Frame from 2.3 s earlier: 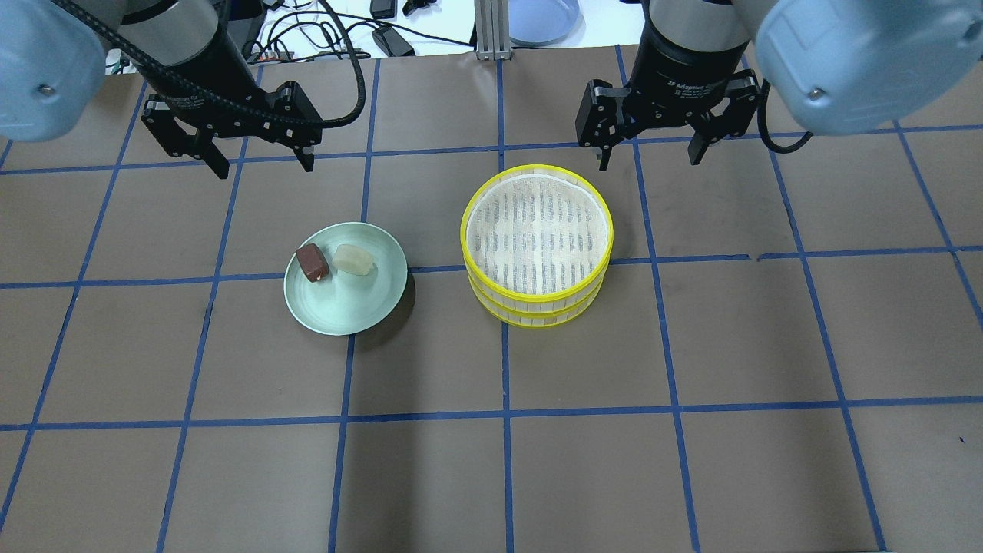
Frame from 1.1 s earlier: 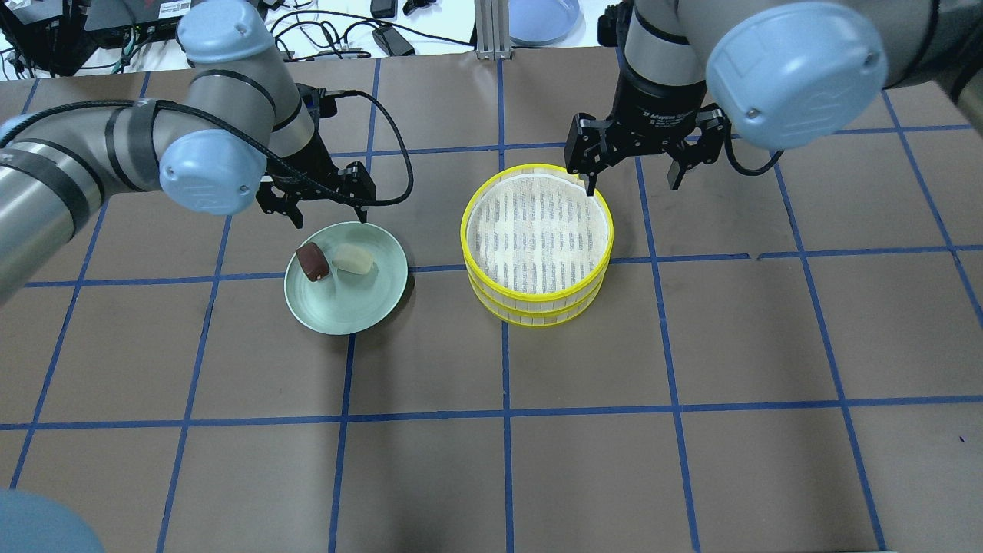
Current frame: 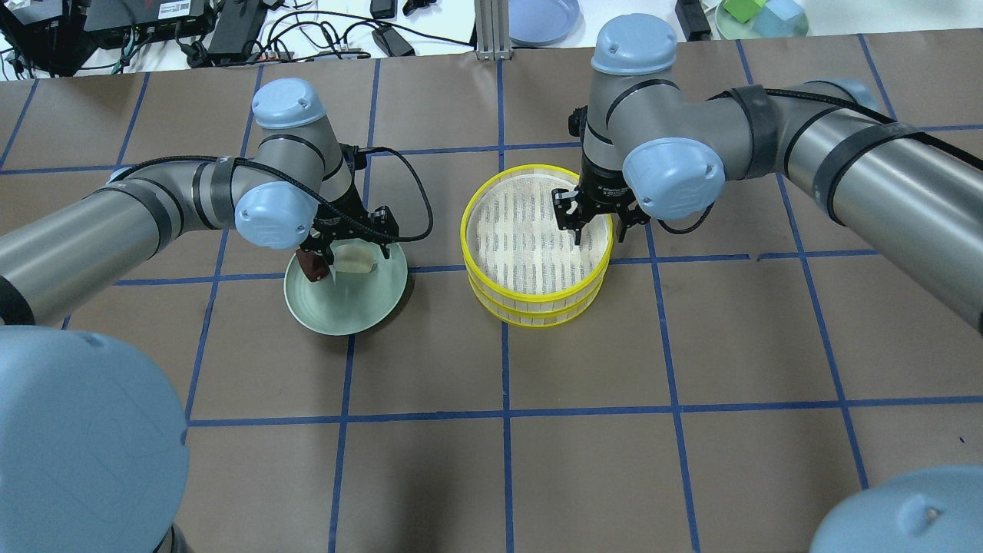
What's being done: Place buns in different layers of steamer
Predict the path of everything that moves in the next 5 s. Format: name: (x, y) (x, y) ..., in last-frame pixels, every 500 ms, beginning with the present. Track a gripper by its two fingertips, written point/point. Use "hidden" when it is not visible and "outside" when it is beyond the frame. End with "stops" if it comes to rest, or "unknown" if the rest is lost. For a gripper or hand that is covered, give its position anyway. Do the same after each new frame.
white bun: (355, 260) (363, 258) (370, 256) (367, 220) (427, 225) (490, 236) (543, 240) (554, 241) hidden hidden hidden
yellow-rimmed steamer layer: (536, 237) (575, 224) (615, 212) (716, 223) (731, 232) (734, 240) (734, 241) (685, 227) (593, 221) (540, 231) (529, 236)
robot's left gripper: (336, 261)/(387, 255) (347, 261)/(393, 256) (365, 258)/(378, 257) (365, 222)/(372, 222) (435, 217)/(441, 216) (493, 241)/(498, 240) (485, 249)/(527, 236) (431, 205)/(487, 195) (314, 204)/(368, 200) (273, 247)/(325, 243) (284, 264)/(336, 257)
robot's right gripper: (577, 238)/(618, 236) (616, 229)/(621, 228) (687, 211)/(693, 212) (794, 215)/(800, 215) (811, 222)/(817, 221) (808, 230)/(814, 230) (807, 231)/(813, 230) (778, 222)/(784, 222) (662, 216)/(668, 216) (601, 231)/(606, 231) (599, 235)/(604, 235)

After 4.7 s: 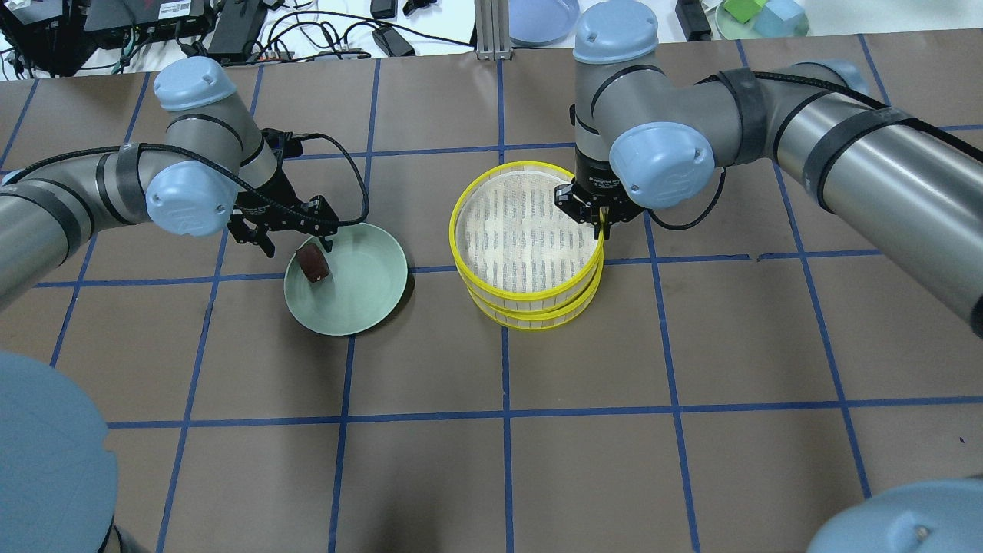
brown bun: (313, 263) (315, 263) (316, 263) (318, 256) (329, 216) (389, 194) (472, 212) (524, 237) (531, 281) stops
robot's left gripper: (277, 254)/(329, 248) (285, 268)/(337, 260) (298, 275)/(343, 267) (317, 266)/(328, 264) (322, 223)/(332, 222) (392, 190)/(399, 189) (488, 207)/(495, 204) (520, 242)/(530, 239) (478, 226)/(537, 209) (371, 174)/(436, 163) (260, 139)/(336, 137)
robot's right gripper: (598, 232)/(604, 232) (600, 235)/(606, 235) (606, 236)/(611, 235) (591, 231)/(627, 230) (593, 167)/(666, 165) (616, 144)/(703, 140) (649, 130)/(735, 121) (658, 131)/(744, 123) stops

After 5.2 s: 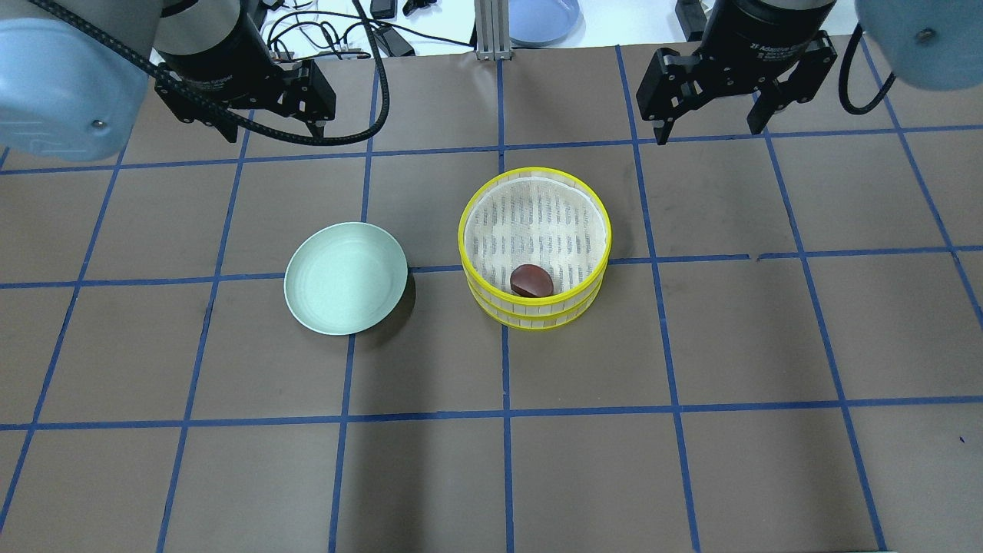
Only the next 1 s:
robot's left gripper: (241, 137)/(319, 135) (232, 152)/(310, 147) (234, 162)/(310, 153)

